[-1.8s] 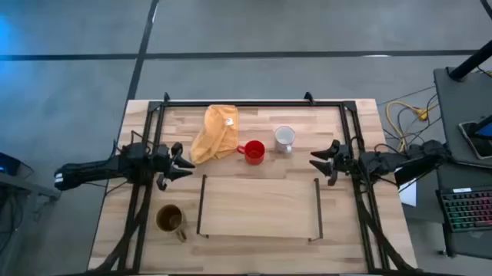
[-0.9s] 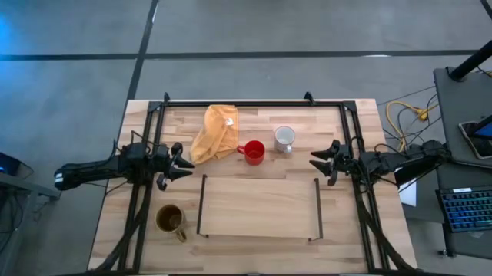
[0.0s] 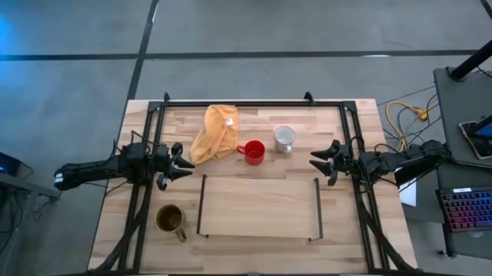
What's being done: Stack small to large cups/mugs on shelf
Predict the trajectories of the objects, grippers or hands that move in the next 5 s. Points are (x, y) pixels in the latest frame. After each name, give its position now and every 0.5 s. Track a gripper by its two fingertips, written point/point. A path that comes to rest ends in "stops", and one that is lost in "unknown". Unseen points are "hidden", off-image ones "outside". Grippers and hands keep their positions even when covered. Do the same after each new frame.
robot's left gripper: (196, 169)/(194, 173) (196, 167)/(195, 171) (190, 146)/(189, 149) (177, 133)/(175, 136) (166, 132)/(163, 136) (163, 160)/(164, 162) (155, 168)/(157, 170) (168, 175)/(169, 178) (177, 203)/(178, 206) (162, 200)/(165, 205) (166, 204)/(169, 208)

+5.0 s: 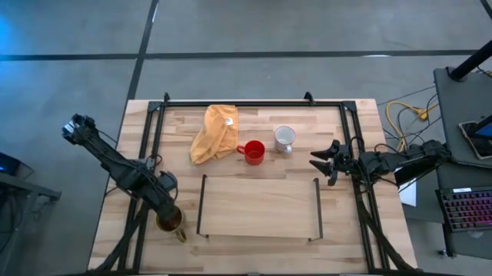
large olive mug: (171, 220) (171, 220) (172, 219) (172, 218) (167, 215) (166, 213) (182, 208) (206, 201) (221, 197) (222, 203) (219, 205)
robot's left gripper: (166, 204)/(169, 208) (167, 204)/(170, 209) (166, 206)/(169, 210) (168, 208)/(168, 208) (168, 208)/(168, 208) (161, 201)/(161, 201) (185, 186)/(185, 186) (215, 172)/(215, 172) (225, 180)/(225, 180) (225, 188)/(225, 188) (223, 189)/(223, 189)

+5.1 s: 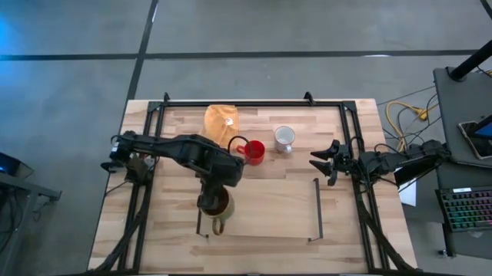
robot's right gripper: (309, 160)/(310, 153) (309, 160)/(310, 153) (309, 161)/(310, 153) (324, 147)/(325, 138) (304, 169)/(302, 158) (278, 184)/(277, 174) (268, 189)/(267, 178) (270, 187)/(269, 177) (270, 181)/(270, 170) (269, 179)/(270, 168) (269, 176)/(269, 166)

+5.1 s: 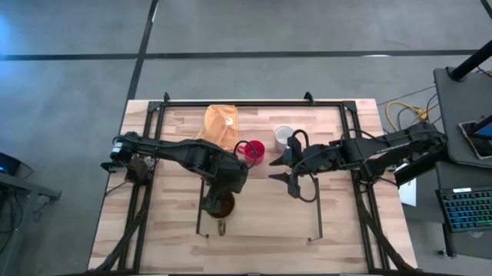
robot's left gripper: (229, 191)/(228, 193) (231, 192)/(230, 194) (229, 189)/(228, 192) (224, 187)/(223, 191) (219, 182)/(218, 185) (217, 182)/(216, 185) (219, 169)/(219, 172) (223, 143)/(223, 146) (219, 114)/(219, 117) (217, 108)/(218, 111) (219, 112)/(219, 115)
robot's right gripper: (269, 176)/(269, 165) (269, 174)/(269, 164) (266, 195)/(262, 184) (252, 214)/(250, 204) (244, 211)/(242, 204) (241, 197)/(240, 189) (274, 145)/(280, 139) (294, 127)/(302, 125) (293, 126)/(300, 124) (292, 131)/(300, 129) (292, 134)/(300, 132)

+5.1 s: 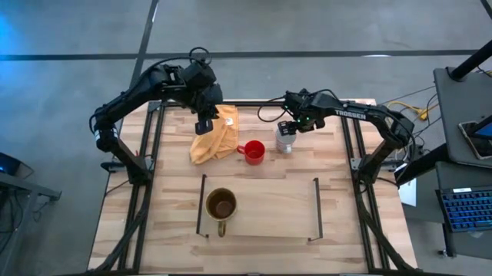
white mug: (285, 139) (285, 139) (285, 138) (285, 137) (288, 135) (286, 135) (279, 153) (270, 179) (278, 196) (275, 201) (267, 203)
robot's right gripper: (290, 133)/(298, 131) (290, 134)/(297, 132) (291, 134)/(294, 133) (292, 133)/(293, 133) (295, 133)/(295, 133) (296, 128)/(297, 128) (287, 148)/(288, 148) (278, 172)/(278, 172) (289, 194)/(290, 194) (279, 192)/(280, 192) (272, 196)/(273, 196)

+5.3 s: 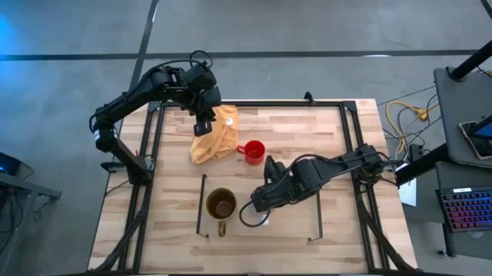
small red mug: (253, 152) (253, 152) (253, 152) (253, 152) (253, 152) (253, 152) (253, 152) (249, 152) (245, 152) (241, 153) (238, 154)
robot's left gripper: (216, 116)/(216, 118) (215, 116)/(216, 118) (215, 116)/(216, 118) (216, 116)/(216, 119) (219, 123)/(219, 126) (226, 117)/(226, 119) (220, 108)/(220, 111) (215, 99)/(215, 101) (213, 100)/(214, 102) (212, 119)/(212, 120) (222, 132)/(222, 134)
robot's right gripper: (273, 197)/(274, 196) (273, 198)/(275, 197) (272, 198)/(276, 197) (274, 182)/(278, 181) (283, 143)/(287, 141) (271, 141)/(274, 138) (264, 146)/(268, 144) (261, 149)/(265, 148) (260, 152)/(264, 150) (256, 144)/(260, 142) (255, 149)/(259, 148)

